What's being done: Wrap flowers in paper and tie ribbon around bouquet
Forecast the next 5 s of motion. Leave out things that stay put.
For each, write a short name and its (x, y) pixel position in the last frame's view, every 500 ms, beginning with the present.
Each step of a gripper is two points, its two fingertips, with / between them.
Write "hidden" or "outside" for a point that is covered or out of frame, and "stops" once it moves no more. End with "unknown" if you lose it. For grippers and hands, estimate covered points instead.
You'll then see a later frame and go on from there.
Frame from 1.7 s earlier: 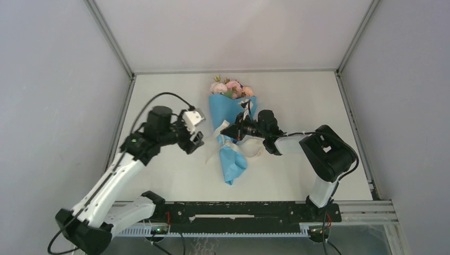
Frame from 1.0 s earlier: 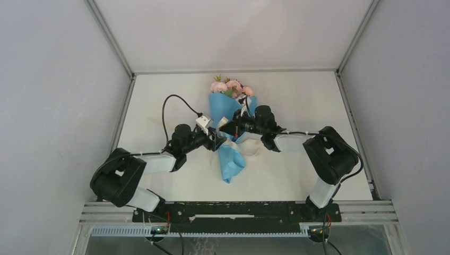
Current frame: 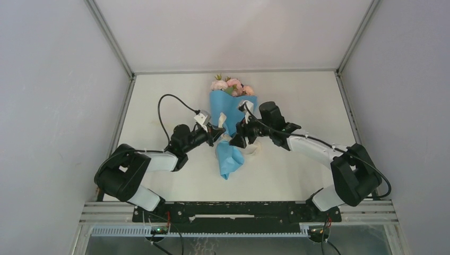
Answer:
cream ribbon: (235, 143) (235, 143) (235, 143) (235, 143) (235, 144) (236, 140) (233, 128) (224, 117) (220, 128) (220, 130) (219, 132)
robot's right gripper: (230, 142)/(235, 136) (245, 131)/(251, 127) (237, 143)/(243, 138) (238, 149)/(242, 142) (235, 143)/(240, 137) (241, 141)/(241, 141) (258, 99)/(258, 99) (208, 80)/(208, 80) (202, 94)/(208, 89) (218, 118)/(224, 115) (220, 119)/(220, 119)

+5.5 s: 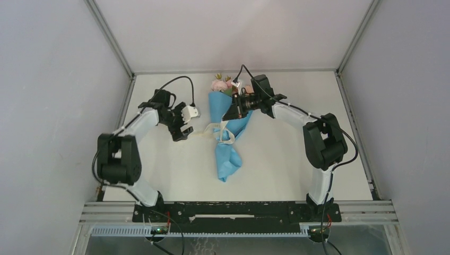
cream ribbon: (217, 133) (216, 133) (222, 134) (227, 136) (233, 138) (237, 146) (240, 150) stops
robot's left gripper: (183, 122)/(188, 138) (181, 136)/(182, 139) (197, 149)/(197, 149) (243, 156)/(243, 156) (262, 149)/(257, 159) (219, 133)/(220, 140) (219, 124)/(225, 132) (223, 126)/(223, 126) stops
robot's right gripper: (223, 119)/(223, 119) (224, 120)/(224, 120) (224, 118)/(224, 118) (222, 117)/(222, 117) (222, 117)/(222, 117) (222, 119)/(222, 119) (216, 122)/(216, 122) (220, 119)/(222, 119) (222, 124)/(225, 123) (223, 129)/(224, 128) (219, 128)/(220, 128)

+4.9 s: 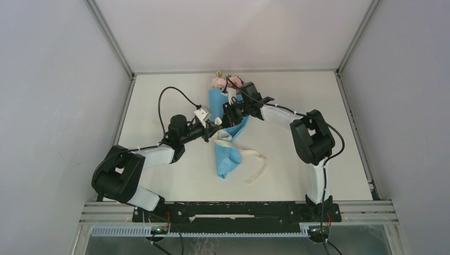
robot's left gripper: (222, 126)/(222, 126) (221, 127)/(221, 127) (218, 126)/(218, 126) (209, 124)/(215, 126) (190, 121)/(205, 121) (218, 132)/(222, 142) (225, 140)/(225, 144) (223, 138)/(223, 138) (225, 134)/(225, 134) stops
robot's right gripper: (219, 128)/(220, 127) (222, 132)/(222, 132) (231, 131)/(231, 131) (230, 131)/(230, 131) (229, 131)/(229, 131) (228, 131)/(228, 131) (228, 131)/(228, 131) (228, 131)/(228, 131) (227, 133)/(227, 133) (226, 130)/(226, 130) (234, 125)/(236, 125)

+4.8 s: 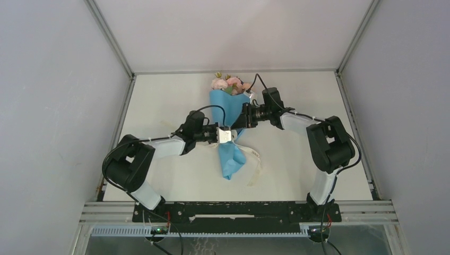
robot's left gripper: (229, 132)/(229, 132) (228, 133)/(228, 133) (228, 133)/(228, 133) (228, 133)/(228, 133) (228, 133)/(228, 133) (228, 130)/(228, 133) (214, 130)/(214, 136) (211, 140)/(208, 153) (207, 130)/(208, 147) (205, 140)/(205, 144) (198, 140)/(198, 140)
robot's right gripper: (231, 128)/(233, 128) (236, 124)/(236, 124) (230, 134)/(230, 134) (229, 131)/(230, 131) (227, 134)/(229, 134) (228, 133)/(228, 133) (228, 134)/(228, 134) (228, 134)/(228, 134) (228, 133)/(228, 133) (228, 132)/(228, 132) (242, 124)/(242, 124)

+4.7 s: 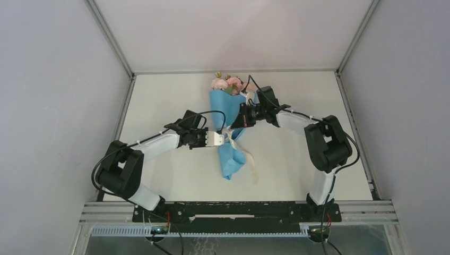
cream ribbon: (232, 144) (228, 137) (230, 139) (229, 139) (228, 139) (228, 139) (228, 139) (227, 138) (224, 136) (221, 137) (217, 142)
robot's left gripper: (202, 142)/(202, 142) (192, 139)/(192, 139) (189, 135)/(189, 135) (185, 136)/(185, 136) (184, 136)/(184, 136) (186, 132)/(184, 143) (185, 137)/(184, 154) (188, 133)/(188, 150) stops
robot's right gripper: (232, 127)/(232, 127) (253, 137)/(253, 137) (267, 145)/(267, 145) (268, 146)/(268, 146) (267, 150)/(267, 150) (256, 141)/(264, 142) (222, 130)/(230, 129) (216, 127)/(221, 128) (213, 127)/(213, 127) (214, 127)/(214, 124) (242, 135)/(253, 131)

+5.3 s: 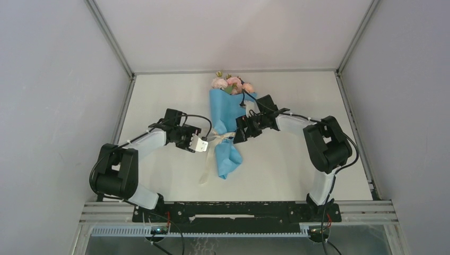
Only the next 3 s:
cream ribbon: (214, 146) (214, 145) (217, 143) (216, 141) (216, 139) (219, 138) (221, 138)
robot's left gripper: (195, 133)/(192, 144) (197, 136)/(196, 139) (194, 127)/(194, 127) (189, 122)/(189, 122) (191, 114)/(191, 114) (191, 115)/(191, 116) (191, 123)/(189, 141)
robot's right gripper: (234, 141)/(244, 137) (236, 139)/(239, 138) (240, 143)/(240, 143) (247, 155)/(247, 155) (249, 159)/(249, 159) (250, 159)/(253, 159) (267, 119)/(282, 116)

